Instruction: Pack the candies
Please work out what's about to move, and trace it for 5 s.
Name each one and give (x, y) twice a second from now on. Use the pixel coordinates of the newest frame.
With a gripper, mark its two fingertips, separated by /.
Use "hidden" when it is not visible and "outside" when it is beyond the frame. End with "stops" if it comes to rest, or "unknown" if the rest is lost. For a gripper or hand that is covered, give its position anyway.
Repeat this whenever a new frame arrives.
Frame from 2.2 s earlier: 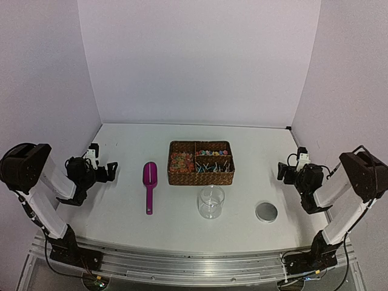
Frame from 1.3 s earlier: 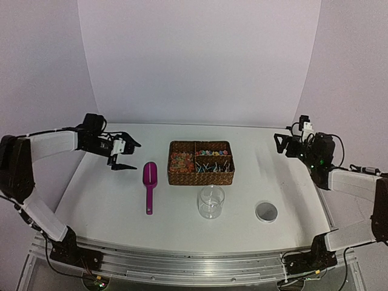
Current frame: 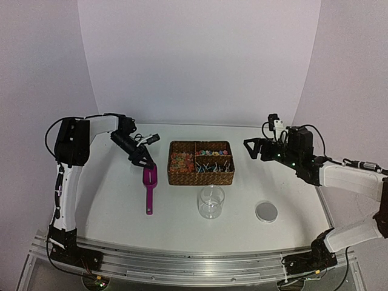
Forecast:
magenta plastic scoop: (150, 184) (150, 191) (150, 189) (150, 186) (150, 184) (149, 184) (147, 179) (159, 157) (185, 132) (182, 141) (179, 143)
robot's left gripper: (153, 162)/(153, 167) (151, 167)/(151, 168) (137, 159)/(138, 159) (136, 162)/(136, 162) (136, 162)/(136, 162) (136, 164)/(136, 164) (133, 165)/(134, 165) (125, 137)/(129, 134) (130, 128)/(137, 127) (155, 131)/(159, 133) (161, 137)/(161, 137)
robot's right gripper: (245, 142)/(264, 141) (239, 138)/(259, 137) (166, 134)/(191, 130) (147, 197)/(169, 184) (156, 211)/(169, 201) (155, 205)/(165, 198) (157, 202)/(161, 199) (164, 177)/(168, 173) (210, 149)/(212, 144) (205, 149)/(207, 143) (202, 150)/(202, 144)

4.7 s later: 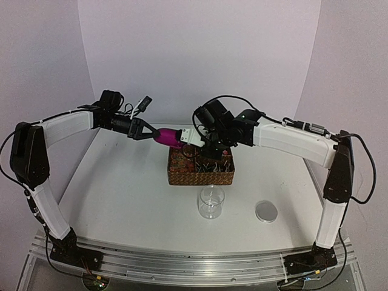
magenta plastic scoop: (179, 141) (178, 145) (180, 145) (179, 145) (177, 145) (182, 142) (198, 138) (197, 142) (193, 146) (189, 147) (188, 147)
robot's left gripper: (157, 133)/(159, 135) (161, 140)/(161, 140) (160, 145)/(160, 145) (160, 143)/(160, 143) (159, 144)/(159, 144) (157, 141)/(158, 139) (147, 133)/(156, 133) (155, 151)/(167, 150) (161, 160)/(172, 159) (166, 158)/(174, 158) (169, 160)/(172, 160)
robot's right gripper: (203, 149)/(204, 143) (198, 156)/(201, 144) (199, 145)/(210, 120) (192, 153)/(198, 136) (194, 151)/(197, 142) (198, 149)/(199, 144) (215, 139)/(215, 134) (205, 132)/(203, 128) (204, 137)/(202, 133) (198, 141)/(195, 137) (199, 141)/(196, 138)

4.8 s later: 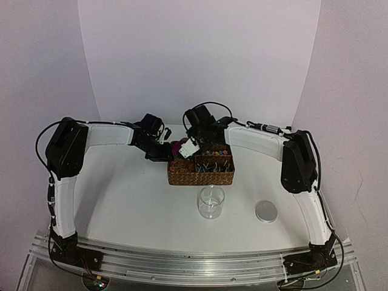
magenta plastic scoop: (188, 146) (187, 150) (188, 155) (189, 162) (190, 164) (190, 165) (187, 165) (185, 162) (185, 160) (188, 156) (196, 150)
robot's right gripper: (199, 139)/(196, 136) (198, 145)/(195, 141) (198, 150)/(195, 146) (195, 166)/(192, 162) (197, 167)/(197, 163) (200, 167)/(199, 163) (200, 165)/(199, 161) (199, 162)/(198, 158) (201, 158)/(201, 154) (202, 158)/(202, 153) (213, 149)/(213, 145)

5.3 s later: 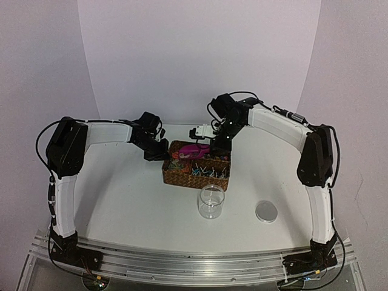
magenta plastic scoop: (198, 150) (205, 152) (214, 150) (224, 174) (235, 181) (234, 180) (229, 168) (223, 145) (226, 156) (230, 161) (222, 164)
robot's right gripper: (213, 152)/(213, 148) (217, 155)/(218, 151) (237, 152)/(237, 147) (247, 175)/(246, 170) (257, 178)/(255, 172) (255, 178)/(252, 173) (248, 156)/(245, 150) (237, 143)/(236, 138) (240, 151)/(237, 147) (244, 153)/(241, 149) (229, 158)/(226, 154)

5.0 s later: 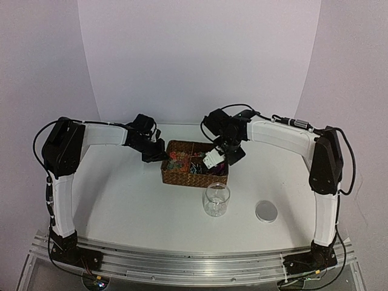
magenta plastic scoop: (222, 164) (217, 167) (218, 166) (218, 166) (217, 167) (219, 163) (220, 157) (223, 156) (234, 162) (237, 185) (239, 179)
clear plastic jar: (216, 199) (216, 199) (216, 199) (216, 199) (216, 199) (216, 199) (216, 199) (216, 199) (216, 199) (216, 199) (227, 194)
robot's right gripper: (229, 158)/(226, 154) (226, 168)/(225, 164) (230, 169)/(229, 165) (232, 167)/(231, 163) (228, 170)/(228, 167) (234, 165)/(234, 162) (237, 158)/(237, 155) (240, 157)/(241, 153) (257, 164)/(256, 160) (257, 181)/(255, 176) (258, 172)/(256, 167)

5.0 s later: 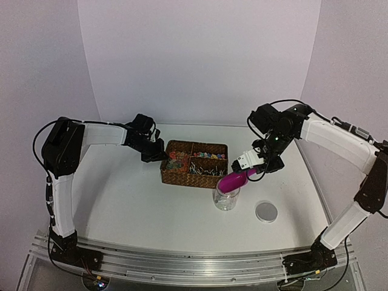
magenta plastic scoop: (239, 179) (235, 156) (231, 144) (225, 145) (219, 148) (213, 150) (213, 151) (215, 150) (221, 148) (225, 146) (234, 147)
robot's right gripper: (258, 172)/(256, 167) (256, 161)/(253, 156) (245, 138)/(244, 133) (236, 141)/(234, 137) (224, 147)/(223, 143) (223, 154)/(223, 150) (224, 154)/(224, 150) (229, 151)/(229, 148) (236, 150)/(237, 146) (237, 146)/(238, 143) (251, 143)/(251, 139)

